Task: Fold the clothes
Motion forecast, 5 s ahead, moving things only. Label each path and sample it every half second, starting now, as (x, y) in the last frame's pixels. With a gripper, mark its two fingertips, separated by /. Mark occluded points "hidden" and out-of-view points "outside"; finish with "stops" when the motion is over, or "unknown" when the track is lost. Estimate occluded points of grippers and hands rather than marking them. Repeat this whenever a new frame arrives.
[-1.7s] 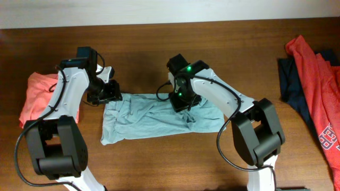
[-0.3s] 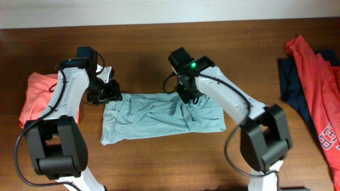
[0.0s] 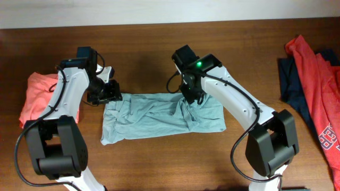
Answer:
robot's right gripper: (191, 97)/(202, 90) (193, 99)/(205, 92) (190, 103)/(202, 96) (191, 104)/(200, 98) (195, 92)/(195, 92) (186, 89)/(189, 86) (189, 94)/(198, 86) (185, 117)/(195, 109) (188, 119)/(190, 118) (171, 131)/(172, 130) (165, 139)/(180, 122)

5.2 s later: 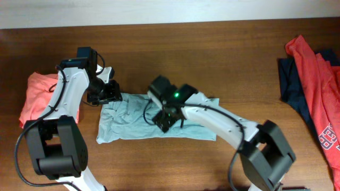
light teal shirt: (157, 117) (157, 117) (157, 117) (157, 117) (157, 117) (157, 117) (157, 117) (157, 117) (158, 116) (164, 111) (164, 111)
robot's left gripper: (109, 102)/(121, 99) (109, 102)/(121, 99) (109, 102)/(121, 99) (109, 102)/(121, 99) (109, 102)/(121, 99) (109, 102)/(121, 99) (109, 102)/(121, 99) (109, 101)/(121, 99) (109, 101)/(121, 99) (108, 102)/(122, 100) (104, 107)/(120, 104)
robot's right gripper: (161, 122)/(178, 105) (163, 102)/(182, 96) (166, 102)/(184, 98) (174, 100)/(183, 98) (178, 98)/(179, 97) (167, 101)/(168, 100) (174, 109)/(182, 103) (191, 119)/(201, 116) (204, 119)/(215, 117) (211, 106)/(224, 103) (214, 95)/(231, 90)

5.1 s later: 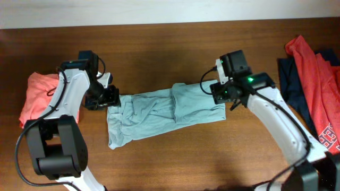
light teal shirt: (164, 111) (164, 111) (164, 111) (154, 111) (142, 107) (152, 108) (157, 109) (160, 109) stops
robot's left gripper: (104, 109)/(120, 106) (108, 120)/(123, 116) (117, 116)/(122, 115) (106, 114)/(106, 114) (103, 88)/(103, 88) (148, 86)/(148, 86) (163, 96)/(164, 96) (176, 102)/(185, 104) (146, 90)/(157, 91) (109, 86)/(121, 83) (118, 94)/(129, 92)
robot's right gripper: (215, 93)/(232, 88) (216, 95)/(233, 90) (216, 96)/(233, 90) (216, 97)/(233, 91) (217, 98)/(234, 93) (217, 100)/(234, 94) (218, 101)/(235, 95) (218, 101)/(235, 95) (208, 103)/(226, 97) (171, 111)/(181, 105) (159, 116)/(167, 113)

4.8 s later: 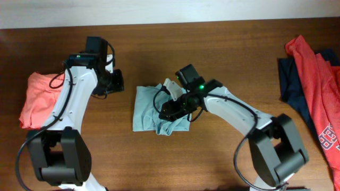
light teal shirt: (162, 109) (162, 109) (162, 109) (162, 109) (175, 108) (188, 108) stops
robot's left gripper: (111, 91)/(122, 88) (126, 98)/(136, 97) (131, 101)/(141, 101) (132, 102)/(142, 102) (132, 102)/(142, 101) (132, 101)/(142, 101) (143, 103)/(153, 103) (159, 108)/(169, 109) (162, 106)/(172, 108) stops
robot's right gripper: (160, 117)/(169, 113) (158, 115)/(167, 112) (158, 113)/(165, 111) (159, 110)/(162, 109) (175, 110)/(175, 110) (199, 100)/(203, 100) (206, 113)/(213, 113) (203, 115)/(211, 113) (196, 117)/(204, 114) (199, 116)/(200, 116) (207, 110)/(207, 110)

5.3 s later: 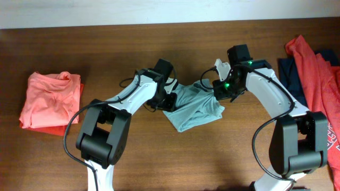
robot's right gripper: (216, 95)/(216, 94) (220, 101)/(228, 99) (207, 107)/(214, 105) (202, 107)/(203, 107) (207, 79)/(210, 78) (214, 91)/(217, 90) (218, 112)/(224, 110) (221, 111)/(221, 111) (212, 89)/(213, 89) (212, 98)/(214, 98) (215, 93)/(225, 91)

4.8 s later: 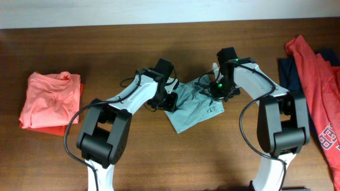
robot's left gripper: (165, 107)/(175, 109) (165, 108)/(175, 110) (160, 95)/(172, 99) (158, 74)/(170, 79) (159, 76)/(171, 80) (160, 79)/(172, 84) (160, 82)/(172, 87) (160, 84)/(171, 88) (162, 89)/(173, 94) stops
robot's right gripper: (216, 98)/(219, 97) (217, 88)/(227, 86) (221, 96)/(230, 94) (211, 99)/(218, 98) (207, 101)/(218, 100) (206, 101)/(217, 100) (199, 104)/(206, 103) (205, 108)/(208, 108) (209, 111)/(209, 111) (221, 109)/(221, 109) (225, 107)/(227, 107)

